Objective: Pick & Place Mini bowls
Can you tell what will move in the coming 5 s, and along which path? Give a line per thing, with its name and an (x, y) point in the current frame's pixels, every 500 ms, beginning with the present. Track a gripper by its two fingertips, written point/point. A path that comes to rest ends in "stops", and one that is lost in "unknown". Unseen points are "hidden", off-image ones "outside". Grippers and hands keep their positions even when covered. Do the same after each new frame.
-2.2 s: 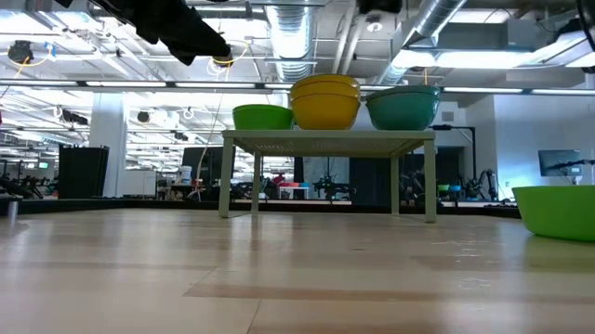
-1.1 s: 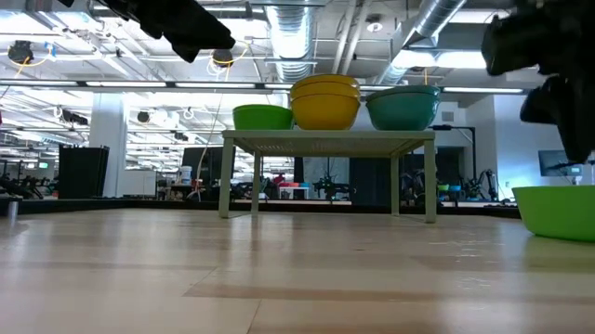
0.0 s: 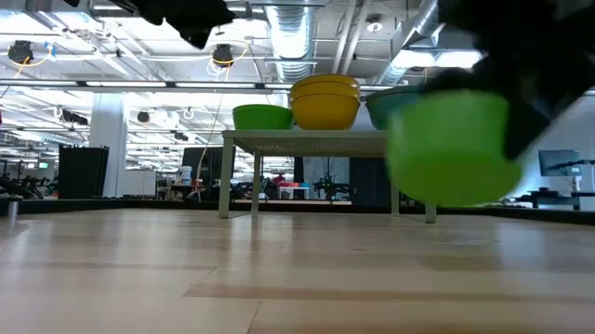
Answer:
green mini bowl: (453, 148) (363, 99) (320, 143) (310, 138) (299, 133) (287, 134) (263, 135) (261, 119) (259, 103) (258, 92) (258, 104)
robot's left gripper: (232, 20)/(225, 12) (250, 57)/(229, 52) (278, 94)/(257, 95) (274, 110)/(258, 111) (264, 117)/(254, 118) (260, 120)/(259, 120) (232, 118)/(231, 118) outside (252, 46)/(252, 46) (262, 87)/(262, 87) (262, 91)/(262, 91)
robot's right gripper: (512, 159)/(511, 160) (410, 130)/(410, 130) (368, 173)/(367, 173) (357, 170)/(356, 170) (345, 142)/(338, 141) (338, 134)/(315, 130) (352, 37)/(333, 45) (454, 53)/(442, 63) (458, 84)/(457, 84) (459, 86)/(459, 86) (467, 114)/(467, 114)

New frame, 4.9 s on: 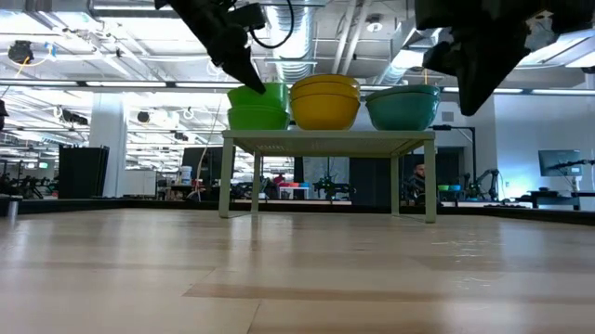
green mini bowl: (258, 101) (258, 113) stops
teal mini bowl: hidden hidden hidden hidden hidden hidden hidden hidden hidden (482, 28) (437, 19)
robot's left gripper: (262, 91)/(262, 91) (263, 91)/(263, 91) (266, 64)/(265, 62) outside (218, 43)/(214, 39) (222, 43)/(219, 41) (222, 42)/(220, 40) (223, 42)/(220, 40) (223, 41)/(221, 39) (225, 38)/(223, 36) (228, 33)/(226, 30)
robot's right gripper: (467, 114)/(467, 114) (466, 113)/(465, 113) (481, 99)/(480, 99) outside outside outside outside outside outside (515, 77)/(516, 79) (451, 22)/(452, 22)

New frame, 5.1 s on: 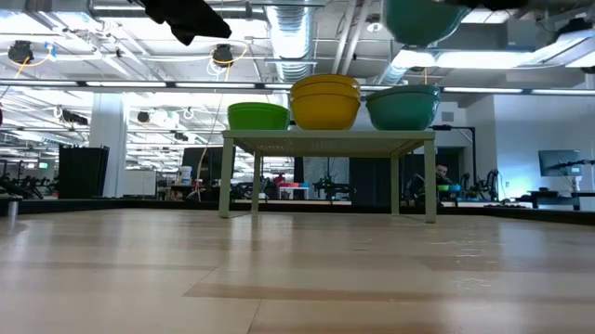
teal mini bowl: (426, 17) (418, 51) (416, 63) (410, 80) (407, 93) stops
robot's left gripper: (228, 33)/(226, 30) (228, 33)/(226, 30) (228, 33)/(226, 30) (230, 30)/(229, 27) (231, 28)/(230, 25) (233, 26)/(231, 23) (233, 26)/(231, 22) (225, 3)/outside outside outside outside
robot's right gripper: (445, 27)/(446, 28) (440, 55)/(440, 55) (438, 68)/(439, 69) (429, 85)/(430, 85) (427, 91)/(429, 92) (422, 92)/(426, 94) (417, 90)/(423, 94) (416, 33)/(418, 40) outside/(438, 2) (480, 24)/(471, 31) (491, 29)/(482, 35)

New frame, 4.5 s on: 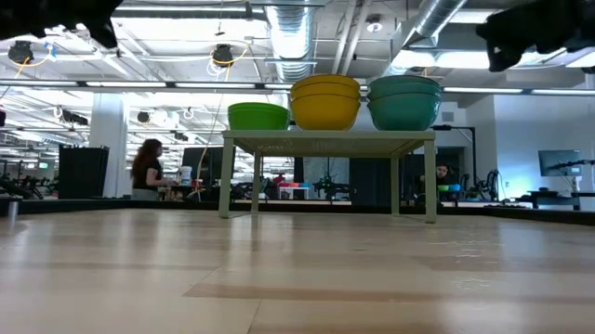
robot's left gripper: outside outside (140, 9)/(136, 4) (146, 44)/(142, 40) (149, 55)/(146, 51) (152, 68)/(149, 65) (153, 71)/(149, 68) (153, 71)/(149, 68) (152, 65)/(148, 62) (143, 67)/(139, 64) (137, 65)/(132, 61)
robot's right gripper: (483, 24)/(474, 30) (491, 29)/(482, 35) (483, 43)/(474, 49) (482, 49)/(473, 54) stops

